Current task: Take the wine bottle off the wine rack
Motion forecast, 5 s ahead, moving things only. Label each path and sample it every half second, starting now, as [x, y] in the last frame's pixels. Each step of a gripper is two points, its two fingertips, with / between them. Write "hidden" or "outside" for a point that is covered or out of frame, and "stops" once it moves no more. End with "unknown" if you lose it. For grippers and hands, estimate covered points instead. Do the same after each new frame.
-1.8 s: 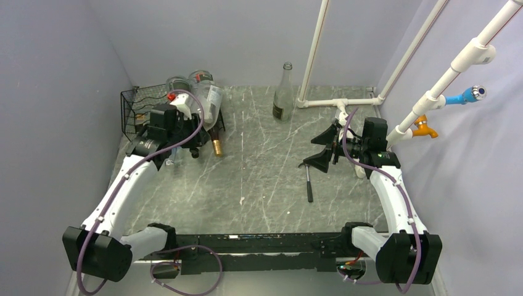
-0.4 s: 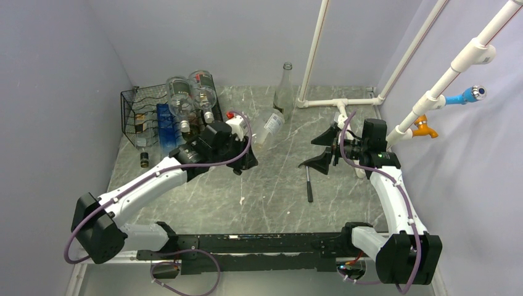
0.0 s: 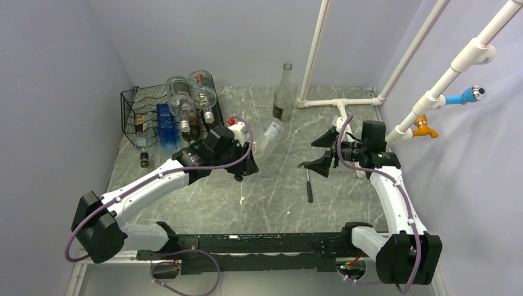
clear bottle with black cap: [266, 143] [265, 159] [270, 172] [273, 179] [274, 179] [274, 178] [275, 177] [277, 175] [280, 174] stops
robot's left gripper: [250, 167]/[258, 169] [251, 178]/[259, 179] [255, 189]/[262, 190] [258, 192]/[265, 193] [260, 192]/[268, 193] [260, 192]/[268, 192] [263, 189]/[273, 189] [265, 187]/[277, 187] [269, 183]/[280, 185] [272, 177]/[282, 179] [278, 170]/[287, 173]
robot's right gripper: [305, 165]/[311, 144] [299, 180]/[299, 154] [290, 179]/[285, 153] [282, 185]/[276, 160] [281, 183]/[277, 160] [281, 182]/[276, 160] [282, 181]/[278, 159] [283, 180]/[279, 158] [284, 181]/[280, 158] [287, 180]/[284, 157] [290, 185]/[286, 162]

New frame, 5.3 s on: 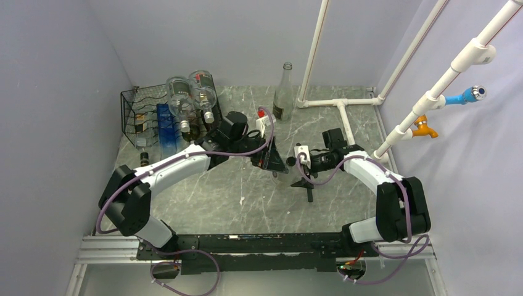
clear bottle with black cap: [284, 172] [283, 170] [283, 170] [283, 170] [283, 170] [283, 170] [282, 165] [278, 147] [267, 122] [260, 108] [261, 103]
robot's left gripper: [279, 168]/[288, 171] [277, 163]/[286, 168] [261, 157]/[274, 165] [235, 147]/[253, 156] [217, 148]/[238, 156] [214, 149]/[235, 157] [210, 150]/[232, 157] [203, 148]/[226, 155] [198, 149]/[221, 156] stops
robot's right gripper: [291, 185]/[288, 162] [291, 182]/[289, 159] [292, 174]/[292, 151] [293, 164]/[293, 139] [285, 166]/[283, 141] [282, 164]/[281, 145] [280, 155]/[280, 148] [273, 130]/[274, 123] [259, 105]/[262, 99] [254, 94]/[258, 89] [253, 89]/[257, 84]

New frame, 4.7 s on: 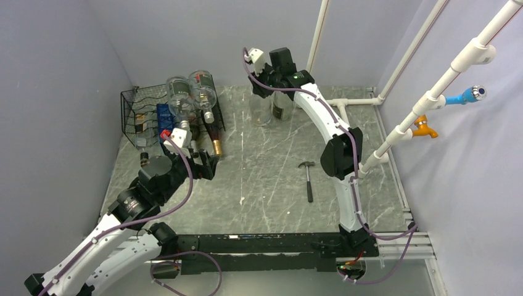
robot's left gripper: [194, 149]/[218, 156] [194, 150]/[218, 156] [195, 151]/[219, 157] [197, 153]/[221, 160] [197, 153]/[220, 160] [199, 154]/[222, 161] [200, 153]/[223, 160] [202, 151]/[225, 158] [204, 149]/[227, 156] [204, 146]/[228, 153] [205, 144]/[228, 152]
robot's right gripper: [254, 91]/[258, 86] [252, 87]/[258, 80] [246, 77]/[259, 61] [249, 77]/[261, 51] [258, 112]/[266, 86] [281, 137]/[287, 113] [294, 149]/[299, 128] [299, 154]/[305, 135] [303, 153]/[309, 134] stops

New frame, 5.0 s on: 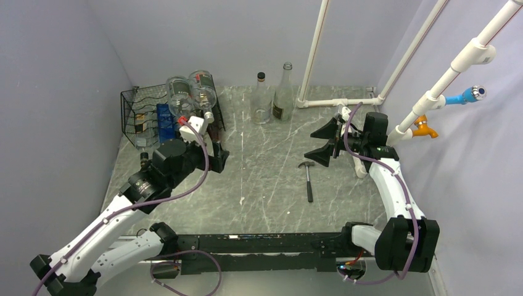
robot's left gripper: [204, 143]/[228, 151] [196, 130]/[221, 135] [183, 123]/[209, 125] [176, 121]/[202, 121] [168, 117]/[193, 115] [170, 123]/[193, 117] [173, 123]/[195, 117] [174, 122]/[196, 116] [174, 116]/[194, 110] stops

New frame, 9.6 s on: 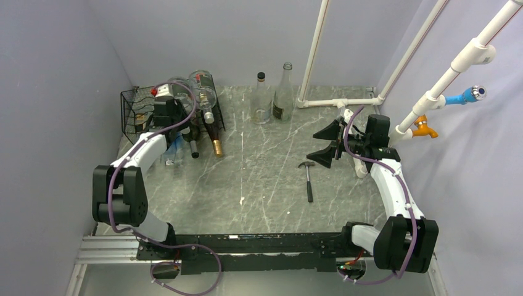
wide clear bottle with silver cap: [180, 101] [177, 103] [175, 105] [174, 108] [176, 110] [178, 113] [185, 116] [199, 118] [223, 126] [244, 147] [259, 163]
robot's left gripper: [183, 120]/[189, 117] [180, 125]/[187, 123] [176, 129]/[183, 126] [175, 131]/[182, 128] [177, 135]/[184, 132] [182, 136]/[188, 133] [186, 138]/[191, 134] [195, 138]/[200, 134] [221, 150]/[225, 147] [237, 168]/[242, 165] [248, 181]/[253, 178]
robot's right gripper: [307, 155]/[313, 136] [307, 155]/[313, 136] [307, 155]/[313, 136] [307, 155]/[313, 136] [307, 155]/[313, 135] [307, 155]/[313, 135] [308, 155]/[314, 135] [308, 155]/[314, 135] [308, 156]/[314, 136] [295, 170]/[296, 145] [284, 176]/[279, 150]

